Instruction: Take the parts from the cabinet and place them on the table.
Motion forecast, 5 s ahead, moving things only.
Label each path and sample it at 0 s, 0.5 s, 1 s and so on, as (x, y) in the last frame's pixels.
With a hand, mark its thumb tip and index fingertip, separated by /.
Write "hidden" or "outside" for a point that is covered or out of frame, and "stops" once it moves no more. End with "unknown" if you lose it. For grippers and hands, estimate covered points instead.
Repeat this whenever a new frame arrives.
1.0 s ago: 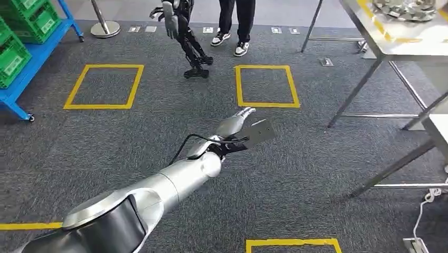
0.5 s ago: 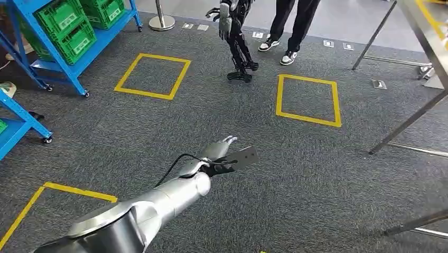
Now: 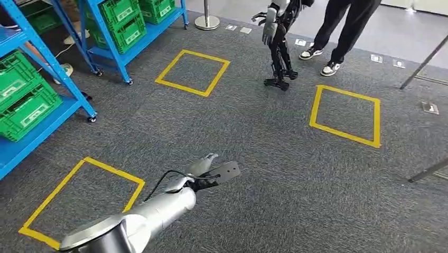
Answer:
silver robot hand: (211, 163)/(218, 155) (190, 202)/(194, 194) outside outside outside outside outside outside outside outside outside
left hand of second robot: (259, 24)/(252, 20) (298, 30)/(292, 25) (346, 40)/(340, 34) (399, 54)/(393, 46) outside outside outside outside outside outside outside
right hand of second robot: (263, 34)/(264, 43) (301, 41)/(301, 50) (346, 52)/(345, 61) (396, 68)/(395, 76) outside outside outside outside outside outside outside

